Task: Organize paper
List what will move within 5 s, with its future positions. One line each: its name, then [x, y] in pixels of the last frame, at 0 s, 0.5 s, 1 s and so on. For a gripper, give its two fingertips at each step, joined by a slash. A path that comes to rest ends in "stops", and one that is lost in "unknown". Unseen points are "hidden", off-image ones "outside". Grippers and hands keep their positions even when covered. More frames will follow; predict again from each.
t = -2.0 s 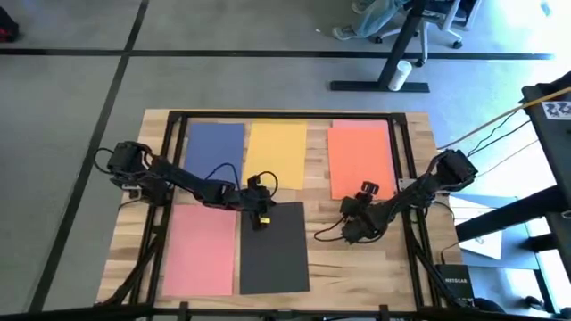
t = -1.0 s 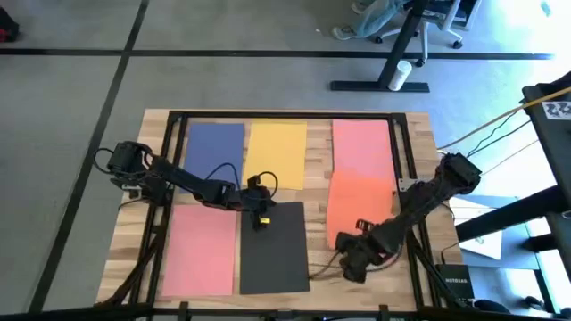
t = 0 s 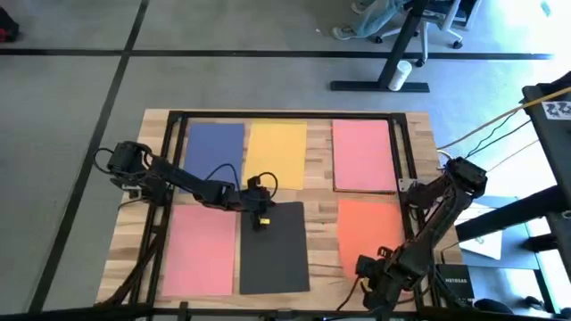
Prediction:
left gripper: [275, 204]/[275, 202] [275, 204]/[275, 202] [275, 204]/[275, 202] [275, 205]/[275, 202] [275, 205]/[275, 202] [277, 205]/[277, 202] [284, 200]/[284, 198] [294, 190]/[294, 188] [295, 179]/[295, 177] [275, 181]/[275, 178] [261, 178]/[261, 175]
right gripper: [372, 282]/[375, 281] [370, 283]/[374, 281] [359, 284]/[366, 281] [357, 287]/[365, 284] [355, 286]/[364, 282] [342, 263]/[349, 256] [332, 226]/[336, 217] [338, 206]/[341, 195] [333, 187]/[335, 177] stops

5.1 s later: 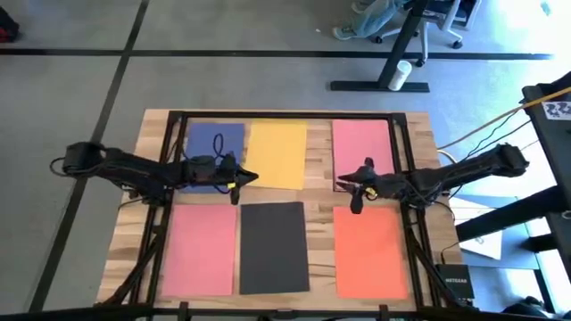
pink paper sheet: [363, 155] [363, 155] [363, 155] [363, 155] [363, 154] [362, 155] [361, 156] [361, 156] [363, 154] [363, 154] [350, 163]
right gripper: [335, 183]/[337, 177] [338, 186]/[340, 179] [341, 190]/[343, 182] [342, 192]/[344, 183] [342, 193]/[344, 185] [341, 193]/[342, 186] [340, 192]/[341, 187] [340, 192]/[341, 187] [342, 189]/[343, 186] [342, 189]/[343, 186] [332, 197]/[333, 195]

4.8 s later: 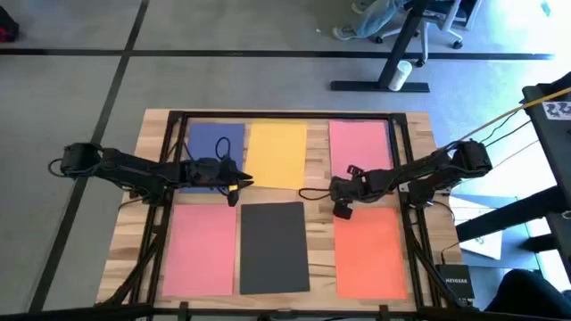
pink paper sheet: [360, 157] [336, 172] [332, 176] [331, 177] [328, 179] [326, 180] stops
left gripper: [254, 183]/[253, 176] [259, 182]/[258, 176] [286, 193]/[286, 186] [295, 202]/[296, 191] [301, 207]/[304, 193] [302, 208]/[304, 195] [298, 209]/[299, 200] [295, 208]/[295, 203] stops
right gripper: [339, 192]/[340, 189] [321, 206]/[322, 203] [317, 208]/[318, 205] [316, 208]/[317, 206] [314, 209]/[315, 207] [313, 210]/[314, 207] [312, 216]/[313, 209] [310, 222]/[311, 214] [309, 225]/[310, 217] stops

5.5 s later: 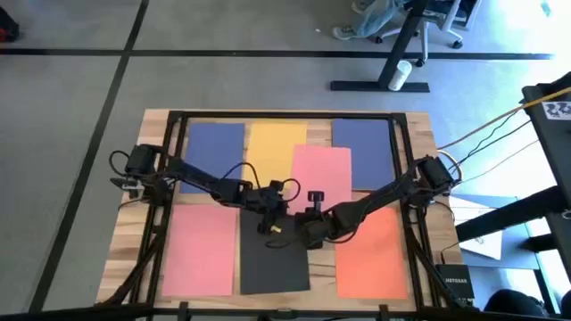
pink paper sheet: [320, 183] [319, 184] [317, 186] [301, 190] [275, 196] [249, 206] [227, 219] [209, 231] [203, 238] [203, 240] [203, 242]
left gripper: [290, 210]/[290, 208] [289, 212]/[289, 210] [288, 214]/[288, 211] [272, 219]/[272, 216] [247, 226]/[247, 223] [221, 239]/[221, 236] [197, 255]/[197, 253] [180, 270]/[180, 267] [173, 277]/[173, 275] [174, 280]/[173, 278] [174, 283]/[172, 281]
right gripper: [304, 232]/[305, 223] [303, 233]/[304, 224] [303, 233]/[304, 224] [306, 232]/[307, 223] [312, 230]/[312, 221] [315, 229]/[315, 220] [315, 228]/[315, 219] [315, 228]/[315, 219] stops

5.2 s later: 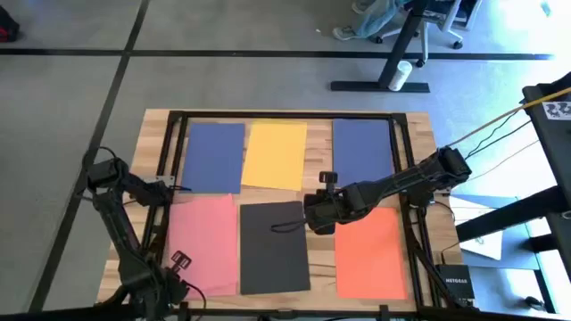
left gripper: [174, 284]/[172, 283] [177, 285]/[175, 283] [176, 285]/[174, 284] [176, 285]/[173, 283] [185, 283]/[181, 281] [187, 283]/[182, 281] [186, 284]/[180, 281] [189, 284]/[181, 280] [194, 283]/[184, 277] [202, 276]/[192, 271] [196, 280]/[188, 275]

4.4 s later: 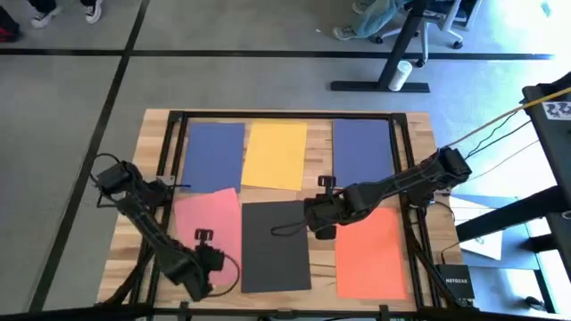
pink paper sheet: [209, 238] [204, 243] [201, 246] [201, 247] [200, 248] [200, 249] stops
pink paper sheet: [208, 243] [204, 246] [201, 249] [201, 250] stops
left gripper: [203, 276]/[194, 270] [197, 279]/[189, 274] [194, 281]/[186, 276] [195, 280]/[187, 276] [196, 280]/[188, 276] [200, 277]/[193, 273] [208, 270]/[202, 266] [217, 263]/[212, 258] [248, 239]/[247, 235] [269, 197]/[269, 194] [269, 174]/[269, 170]
right gripper: [313, 226]/[313, 217] [314, 226]/[314, 217] [314, 226]/[314, 217] [314, 226]/[314, 217] [314, 226]/[314, 217] [315, 225]/[315, 216] [318, 224]/[318, 215] [322, 223]/[322, 214] [325, 215]/[325, 207] [322, 204]/[323, 199] [333, 191]/[334, 185]

